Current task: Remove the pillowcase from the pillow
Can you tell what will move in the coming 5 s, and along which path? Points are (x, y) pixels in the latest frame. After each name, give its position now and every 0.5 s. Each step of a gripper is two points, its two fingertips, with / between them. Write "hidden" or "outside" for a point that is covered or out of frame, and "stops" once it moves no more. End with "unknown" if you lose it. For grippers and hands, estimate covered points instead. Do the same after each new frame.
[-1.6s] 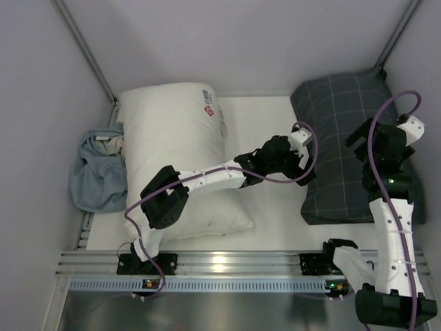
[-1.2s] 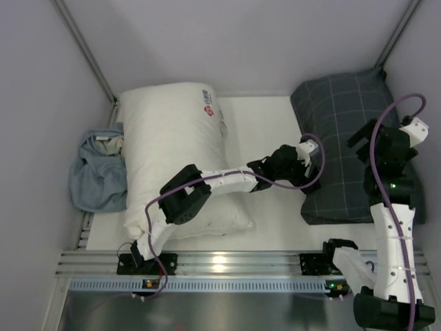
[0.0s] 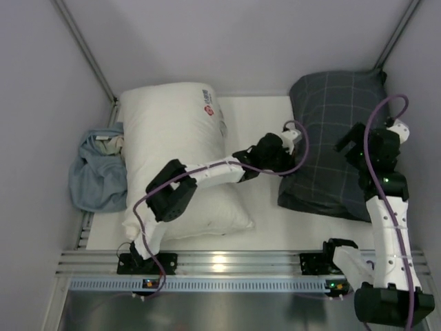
dark grey checked pillowcase: (339, 146) (317, 144) (305, 141) (295, 138) (292, 134) (289, 131) (291, 131) (303, 137) (313, 144) (300, 142) (288, 140)
robot's left gripper: (296, 171)/(296, 171) (266, 152)/(266, 152) (246, 131)/(247, 131) (260, 146)/(279, 159) (256, 181)/(274, 199) (255, 187)/(272, 205) (263, 183)/(276, 197) (302, 197)/(303, 197) (265, 189)/(266, 189) (222, 165)/(242, 170) (212, 158)/(234, 164)
robot's right gripper: (340, 141)/(363, 158) (314, 157)/(334, 170) (306, 158)/(328, 168) (308, 164)/(330, 175) (314, 151)/(329, 165) (310, 138)/(320, 152) (314, 139)/(315, 141) (330, 115)/(330, 116) (259, 66)/(266, 66) (267, 121)/(291, 119) (255, 172)/(277, 163)

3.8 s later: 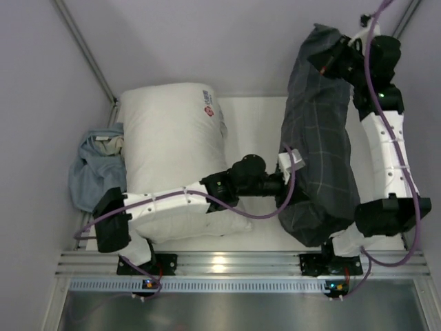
dark grey checked pillowcase: (318, 145) (306, 143) (293, 141) (284, 140) (284, 138) (286, 137) (290, 136) (296, 135) (298, 139) stops
plain white inner pillow: hidden hidden hidden (285, 137) (285, 137) (286, 136) (290, 135) (296, 135) (298, 138) stops
robot's left gripper: (309, 196)/(310, 197) (230, 174)/(240, 177) (209, 156)/(231, 162) (211, 157)/(233, 161) (200, 159)/(221, 160) (213, 173)/(234, 177) (239, 183)/(259, 193) (257, 187)/(278, 192) (239, 170)/(260, 173) (258, 175)/(281, 187) (261, 160)/(287, 172)
robot's right gripper: (306, 59)/(306, 59) (250, 112)/(271, 110) (272, 146)/(295, 142) (244, 187)/(264, 173) (244, 172)/(257, 166) (263, 151)/(265, 150) (277, 129)/(277, 129) (286, 114)/(286, 114) (307, 120)/(307, 120) (300, 130)/(300, 130) (300, 141)/(301, 141)

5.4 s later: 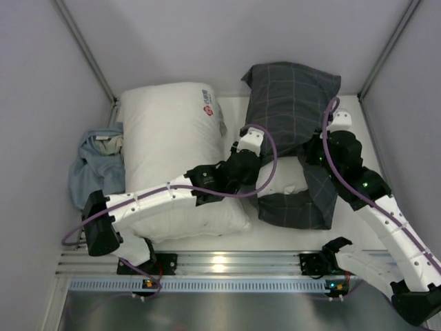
robot's left gripper: (245, 160)/(257, 165) (250, 171)/(258, 175) (246, 168)/(268, 183) (233, 154)/(257, 164) (231, 157)/(231, 157) (264, 177)/(264, 177) (277, 176)/(277, 176) (265, 180)/(265, 180) (255, 187)/(255, 187) (253, 165)/(253, 165) (256, 148)/(256, 148)
robot's right gripper: (305, 143)/(305, 143) (306, 148)/(306, 148) (305, 153)/(305, 153) (306, 154)/(307, 154) (304, 156)/(304, 156) (282, 169)/(292, 167) (274, 193)/(287, 191) (267, 198)/(287, 199) (275, 188)/(275, 188) (279, 185)/(280, 185) (282, 182)/(282, 182)

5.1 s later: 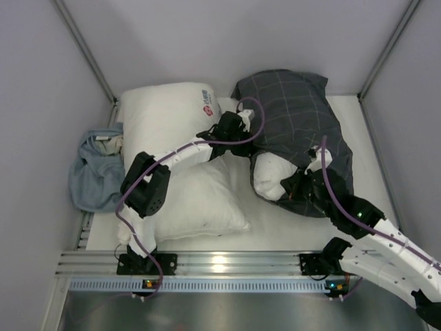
plain white inner pillow: (295, 139) (296, 140) (297, 141) (297, 141) (297, 142) (298, 142) (296, 137) (296, 136) (296, 136) (295, 135) (291, 130)
robot's left gripper: (254, 153)/(255, 153) (250, 145)/(271, 154) (249, 170)/(265, 187) (254, 176)/(270, 195) (259, 176)/(277, 194) (274, 180)/(275, 182) (271, 166)/(272, 167) (272, 165)/(273, 166) (273, 166)/(274, 167) (268, 148)/(269, 149) (258, 131)/(259, 131)
robot's right gripper: (282, 181)/(283, 181) (290, 177)/(290, 177) (288, 179)/(289, 179) (288, 178)/(288, 178) (287, 178)/(287, 178) (287, 179)/(287, 179) (281, 173)/(306, 175) (298, 178)/(323, 187) (299, 179)/(322, 190) (310, 197)/(311, 197) (306, 197)/(306, 197)

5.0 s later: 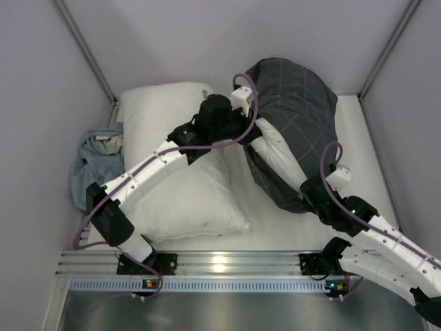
dark grey checked pillowcase: (291, 133) (282, 129) (270, 125) (264, 129) (260, 138) (256, 136) (251, 134) (248, 134) (248, 134) (248, 146) (249, 146)
plain white inner pillow: (291, 130) (280, 128) (268, 126) (262, 130) (259, 138) (255, 136) (250, 134) (248, 134) (247, 134) (246, 148) (248, 148)
robot's left gripper: (259, 131)/(261, 132) (230, 124)/(231, 124) (208, 131)/(209, 131) (208, 134)/(209, 134) (205, 137)/(206, 137) (206, 138)/(207, 138) (205, 147)/(206, 147) (202, 148)/(203, 148) (201, 150)/(202, 150) (197, 162)/(198, 162) (201, 159)/(202, 159)
robot's right gripper: (306, 197)/(307, 197) (306, 187)/(306, 187) (312, 182)/(312, 182) (286, 180)/(307, 184) (277, 176)/(295, 174) (272, 179)/(277, 177) (285, 163)/(286, 163) (281, 158)/(287, 158) (286, 157)/(287, 157) (300, 137)/(300, 137) (239, 180)/(259, 165)

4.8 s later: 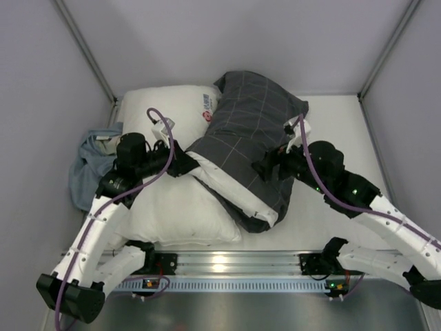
dark grey checked pillowcase: (249, 147) (251, 144) (251, 138) (251, 133) (251, 128) (240, 129) (241, 139) (241, 143) (242, 143) (246, 138) (256, 130)
plain white inner pillow: (247, 149) (250, 146) (249, 141) (248, 142) (245, 145) (236, 149) (235, 160) (237, 165) (238, 167) (238, 166) (237, 162)
robot's left gripper: (199, 162)/(200, 163) (203, 154)/(204, 154) (201, 153)/(202, 154) (200, 155)/(201, 155) (195, 157)/(196, 157) (182, 160)/(183, 160) (195, 181)/(196, 181) (200, 195)/(200, 196) (201, 197)/(201, 197) (199, 195)/(200, 196) (192, 184)/(193, 184)
robot's right gripper: (252, 163)/(272, 153) (243, 186)/(266, 173) (268, 162)/(295, 158) (287, 154)/(313, 153) (297, 156)/(297, 156) (287, 148)/(288, 148) (260, 154)/(283, 149) (235, 159)/(253, 147) (224, 175)/(239, 157) (222, 143)/(224, 142) (246, 114)/(246, 114)

